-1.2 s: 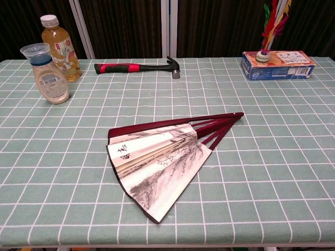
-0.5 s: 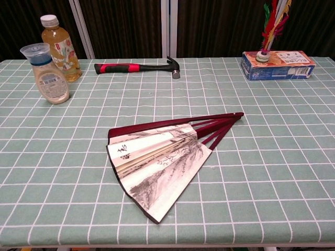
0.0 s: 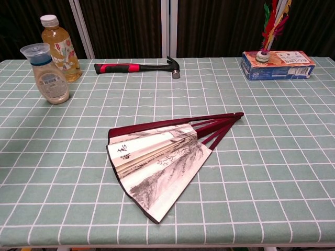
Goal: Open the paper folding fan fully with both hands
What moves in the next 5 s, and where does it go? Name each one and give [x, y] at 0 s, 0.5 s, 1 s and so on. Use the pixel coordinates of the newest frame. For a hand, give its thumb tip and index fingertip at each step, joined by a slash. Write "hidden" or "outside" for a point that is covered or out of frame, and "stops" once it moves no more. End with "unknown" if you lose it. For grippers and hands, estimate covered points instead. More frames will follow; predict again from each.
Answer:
paper folding fan: [163, 158] [163, 158] [163, 158] [163, 158] [163, 158] [164, 158] [162, 158] [147, 142] [127, 94] [118, 42] [139, 33]
left robot hand: outside [107, 110]/[130, 85] [141, 119]/[157, 101] [153, 127]/[169, 111] [159, 133]/[174, 118] [163, 134]/[176, 120] [165, 131]/[174, 118] [156, 109]/[160, 98] [135, 55]/[139, 48] [115, 1]/[120, 0] outside
right robot hand: outside outside outside outside outside outside outside outside outside [302, 73]/[279, 33] [234, 44]/[226, 16]

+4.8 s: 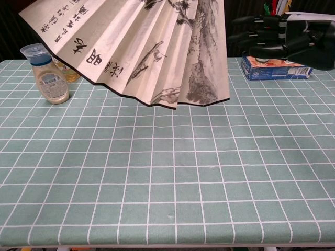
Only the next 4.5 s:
paper folding fan: [138, 34] [141, 31] [140, 32] [155, 33] [169, 44] [184, 69] [191, 94] [197, 117] [198, 124] [198, 125]
left robot hand: outside outside outside outside [98, 52]/[86, 40] [99, 84]/[98, 76] [92, 115]/[121, 79] [91, 117]/[127, 67] [61, 84]/[79, 33] outside
right robot hand: [250, 51]/[232, 22] [209, 34]/[217, 8] [214, 29]/[222, 11] [234, 21]/[244, 5] [252, 30]/[262, 12] [262, 55]/[264, 32] [272, 89]/[258, 59] [276, 126]/[258, 72] [293, 127]/[271, 70] outside

